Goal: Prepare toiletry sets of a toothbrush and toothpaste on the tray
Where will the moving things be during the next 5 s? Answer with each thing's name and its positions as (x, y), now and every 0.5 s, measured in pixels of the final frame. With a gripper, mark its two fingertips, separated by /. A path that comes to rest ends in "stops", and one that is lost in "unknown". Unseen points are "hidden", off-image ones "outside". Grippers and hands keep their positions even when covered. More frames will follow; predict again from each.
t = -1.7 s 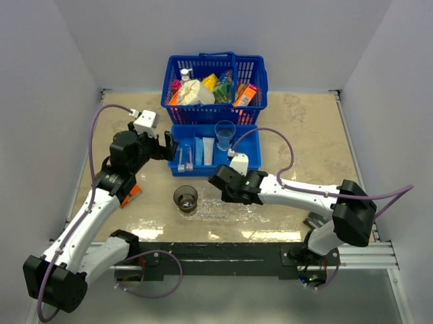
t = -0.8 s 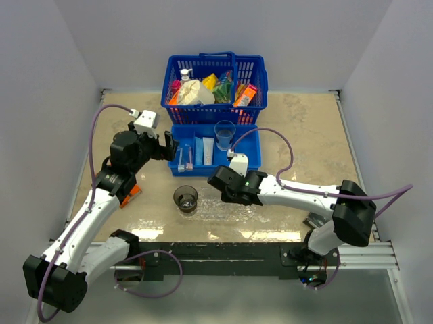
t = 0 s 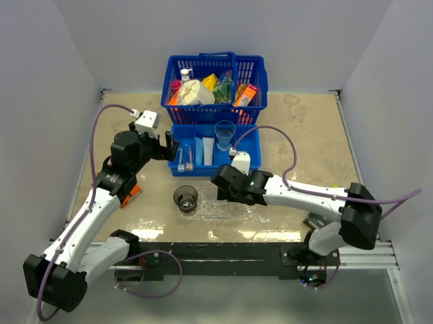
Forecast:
clear plastic cup: (225, 135) (225, 135) (225, 135) (225, 135) (225, 135) (225, 135) (226, 131) (230, 130) (239, 148) (246, 179) (248, 193)
robot's right gripper: (222, 192)/(237, 193) (241, 153)/(259, 155) (217, 136)/(230, 132) (212, 135)/(221, 130) (214, 136)/(219, 133) (217, 133)/(218, 133) (218, 131)/(219, 130) (223, 124)/(224, 124) (236, 141)/(237, 140) (241, 180)/(242, 180) (240, 190)/(241, 189)

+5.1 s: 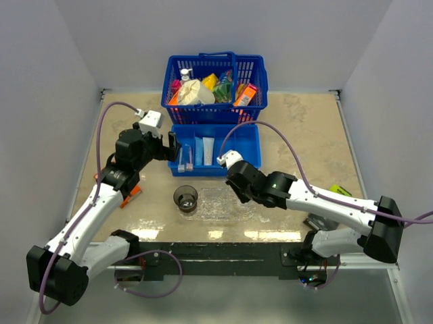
robot's right gripper: (239, 190)/(240, 189) (238, 193)/(239, 193) (238, 196)/(239, 196) (236, 198)/(244, 191) (224, 190)/(240, 186) (236, 185)/(250, 186) (233, 186)/(246, 187) (234, 185)/(238, 185) (240, 189)/(241, 189) (237, 202)/(238, 202) (232, 201)/(243, 196)

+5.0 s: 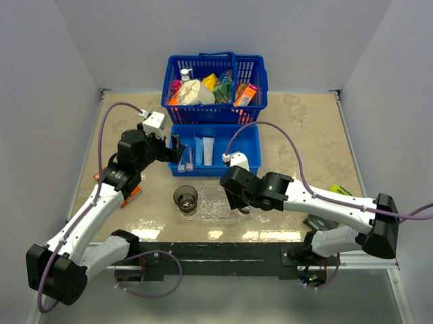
robot's right gripper: (231, 199)/(242, 195) (234, 190)/(245, 190) (236, 190)/(243, 190) (241, 190)/(243, 190) (241, 197)/(242, 196) (235, 203)/(239, 200) (228, 201)/(241, 196) (232, 192)/(243, 191) (236, 193)/(239, 192) (236, 195)/(238, 195) (236, 198)/(237, 197)

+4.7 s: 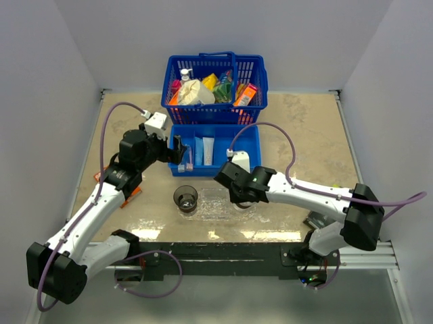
robot's left gripper: (165, 139)/(186, 147) (165, 139)/(186, 147) (165, 139)/(186, 147) (165, 139)/(186, 147) (165, 139)/(186, 147) (164, 139)/(186, 147) (164, 140)/(186, 147) (164, 140)/(186, 147) (164, 140)/(186, 147) (176, 142)/(193, 149) (196, 144)/(206, 147)
robot's right gripper: (236, 196)/(237, 196) (234, 199)/(235, 198) (233, 202)/(241, 200) (239, 184)/(251, 183) (252, 187)/(261, 186) (251, 189)/(256, 188) (252, 189)/(255, 188) (253, 189)/(255, 189) (249, 188)/(260, 187) (249, 158)/(261, 158) (253, 145)/(264, 145)

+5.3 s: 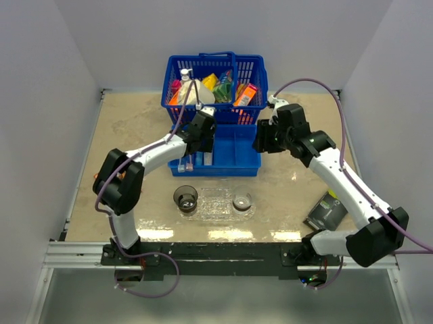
white toothpaste tube with orange cap: (208, 151) (208, 151) (208, 151) (206, 149) (203, 142) (206, 134) (208, 150) (212, 157) (216, 161) (217, 169) (217, 173)
robot's left gripper: (200, 145)/(209, 146) (203, 150)/(210, 151) (207, 151)/(209, 151) (206, 149)/(206, 149) (205, 139)/(205, 139) (207, 133)/(207, 133) (211, 155)/(211, 155) (212, 155)/(212, 155) (212, 149)/(221, 167) (223, 161)/(223, 177) (225, 172)/(225, 174)
robot's right gripper: (254, 145)/(264, 144) (254, 148)/(264, 147) (254, 150)/(265, 148) (255, 150)/(265, 149) (253, 149)/(267, 148) (238, 139)/(252, 137) (217, 137)/(228, 135) (217, 137)/(218, 137) (221, 140)/(221, 140) (219, 151)/(219, 151) (218, 153)/(218, 153)

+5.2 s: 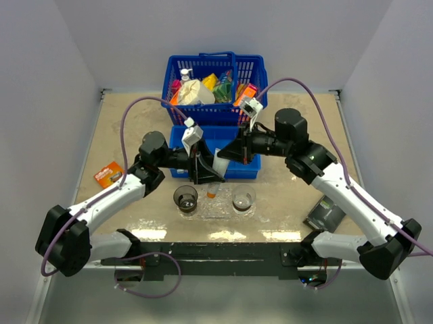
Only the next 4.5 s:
white toothpaste tube with orange cap: (217, 172) (222, 171) (230, 172) (220, 182) (217, 184) (219, 183) (220, 184) (221, 185) stops
robot's left gripper: (226, 170)/(225, 179) (228, 173)/(227, 185) (196, 136)/(209, 155) (157, 129)/(180, 133) stops
robot's right gripper: (219, 153)/(219, 153) (221, 152)/(221, 152) (239, 147)/(239, 147) (218, 169)/(218, 169) (212, 169)/(212, 169) (215, 170)/(215, 170) (216, 174)/(216, 174) (215, 174)/(215, 174) (215, 176)/(215, 176) (216, 179)/(216, 179)

